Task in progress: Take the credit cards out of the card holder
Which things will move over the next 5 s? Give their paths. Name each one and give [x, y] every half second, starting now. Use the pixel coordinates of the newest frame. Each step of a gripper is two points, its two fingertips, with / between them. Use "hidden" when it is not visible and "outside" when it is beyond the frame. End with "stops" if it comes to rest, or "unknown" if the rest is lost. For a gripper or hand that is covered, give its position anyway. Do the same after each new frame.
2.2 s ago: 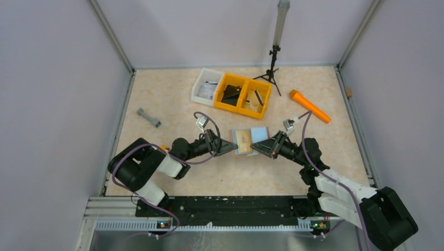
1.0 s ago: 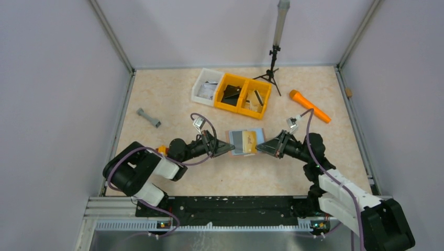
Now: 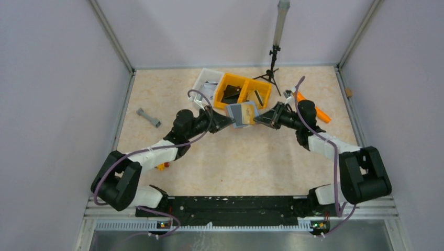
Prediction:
blue-lined card holder: [242, 114] [235, 105] [229, 109] [227, 115] [230, 135] [236, 151] [239, 156] stops
gold credit card: [248, 114] [249, 100] [254, 89] [255, 99] [253, 102] stops
robot's left gripper: [234, 119]/[234, 119] [228, 109]/[228, 109] [223, 111]/[223, 111] [220, 115]/[220, 115] [222, 139]/[222, 139] [227, 153]/[227, 153] [225, 157]/[227, 157] [225, 157]/[228, 157] [217, 161]/[224, 160] [220, 165]/[227, 163] [225, 162]/[227, 162]
robot's right gripper: [255, 118]/[255, 118] [256, 101]/[256, 101] [257, 89]/[257, 89] [261, 94]/[262, 94] [253, 120]/[265, 120] [242, 153]/[252, 150] [236, 153]/[242, 152] [235, 154]/[241, 153] [243, 157]/[252, 155] stops

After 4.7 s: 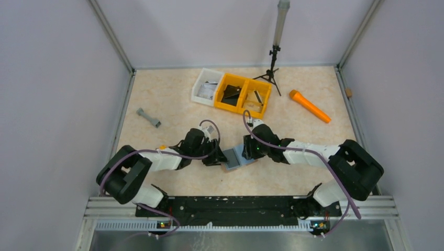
robot's left gripper: [224, 163]/[229, 162] [226, 161]/[228, 160] [229, 157]/[231, 157] [232, 157]/[233, 156] [232, 159]/[232, 159] [232, 159]/[232, 159] [232, 159]/[232, 159] [232, 159]/[232, 159] [231, 160]/[232, 160] [230, 162]/[235, 160] [236, 156]/[236, 156]
robot's right gripper: [243, 155]/[249, 153] [244, 156]/[249, 155] [245, 160]/[249, 159] [245, 163]/[248, 163] [242, 162]/[252, 159] [232, 162]/[246, 157] [238, 162]/[247, 159] [245, 158]/[252, 156] [251, 155]/[265, 153] stops

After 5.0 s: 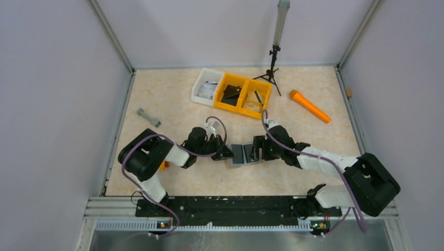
blue-lined card holder: [245, 154] [243, 147] [243, 140] [245, 144] [246, 146] stops
black credit card: [250, 153] [250, 145] [251, 138] [253, 142] [254, 144] stops
robot's left gripper: [236, 156]/[236, 156] [233, 143]/[234, 143] [234, 144]/[234, 144] [235, 148]/[235, 148] [232, 151]/[235, 150] [227, 150]/[231, 150] [243, 154]/[246, 153] [249, 151]/[250, 151] [250, 149]/[250, 149] [245, 150]/[245, 150] [245, 151]/[245, 150]
robot's right gripper: [250, 155]/[263, 154] [257, 147]/[271, 148] [255, 142]/[260, 145] [258, 140]/[259, 140] [260, 142]/[260, 142] [260, 143]/[260, 143] stops

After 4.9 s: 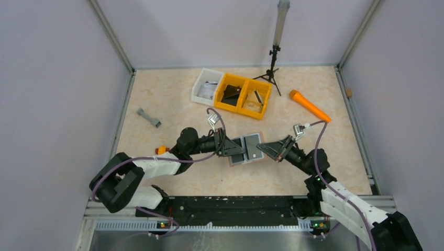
blue-lined card holder: [246, 149] [248, 149] [249, 149] [250, 148] [250, 148] [250, 148] [260, 146] [274, 142] [281, 139] stops
black credit card: [253, 147] [253, 147] [252, 148] [251, 148] [250, 148] [249, 148] [241, 149] [237, 140] [232, 114] [232, 95] [232, 91]
robot's left gripper: [244, 151]/[245, 150] [247, 150]/[247, 149] [247, 148]/[247, 148] [246, 149]/[246, 149] [245, 149]/[245, 149] [244, 149]/[244, 149] [238, 152]/[238, 152] [234, 144]/[234, 144] [229, 111]/[229, 111] [229, 94]/[229, 94] [228, 88]/[228, 88]
robot's right gripper: [258, 144]/[258, 144] [257, 145]/[257, 145] [258, 144]/[258, 144] [259, 144]/[259, 144] [259, 144]/[259, 144] [260, 145]/[260, 145] [265, 143]/[265, 143] [277, 141]/[277, 141] [285, 138]/[285, 138] stops

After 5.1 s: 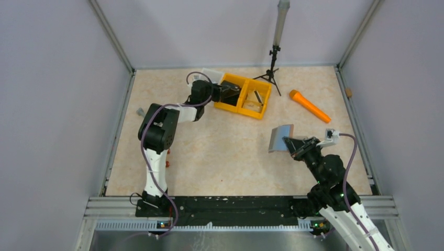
blue-lined card holder: [281, 139] [281, 139] [280, 139] [280, 139] [280, 140] [276, 140] [266, 138] [255, 136] [257, 136] [256, 136] [251, 142]
robot's left gripper: [229, 86]/[229, 86] [229, 88]/[230, 85] [227, 92]/[229, 89] [233, 82]/[233, 82] [238, 97]/[238, 97] [230, 98]/[230, 98] [216, 123]/[230, 121] [231, 141]/[235, 141] [242, 141]/[244, 140] [243, 135]/[242, 135] [241, 138]/[241, 138]
robot's right gripper: [285, 137]/[285, 137] [285, 137]/[285, 137] [285, 138]/[285, 138] [284, 139]/[284, 139] [284, 139]/[284, 139] [281, 138]/[281, 138] [271, 135]/[271, 135] [264, 132]/[264, 132] [269, 132]/[269, 132] [272, 133]/[272, 133] [274, 132]/[274, 135]

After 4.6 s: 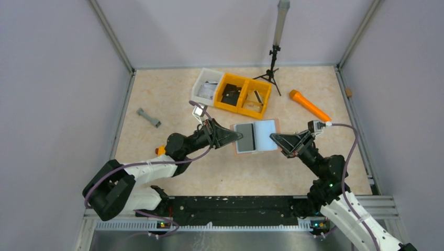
blue-lined card holder: [256, 137] [249, 144] [246, 149] [248, 150] [249, 149] [250, 147] [250, 146] [251, 144] [250, 147] stops
robot's left gripper: [242, 135]/[242, 135] [239, 141]/[239, 141] [235, 146]/[236, 146] [238, 146]/[239, 146] [240, 146]/[240, 146] [240, 143]/[240, 143] [239, 140]/[239, 140] [240, 140]/[240, 140] [244, 148]/[244, 147] stops
robot's right gripper: [271, 134]/[271, 134] [276, 130]/[282, 133] [263, 142]/[266, 142] [245, 153]/[249, 153] [246, 150]/[249, 150] [249, 149]/[250, 148] [250, 146]/[250, 146] [250, 145]/[250, 145] [252, 147]/[252, 147] [256, 144]/[256, 144] [252, 146]/[252, 146]

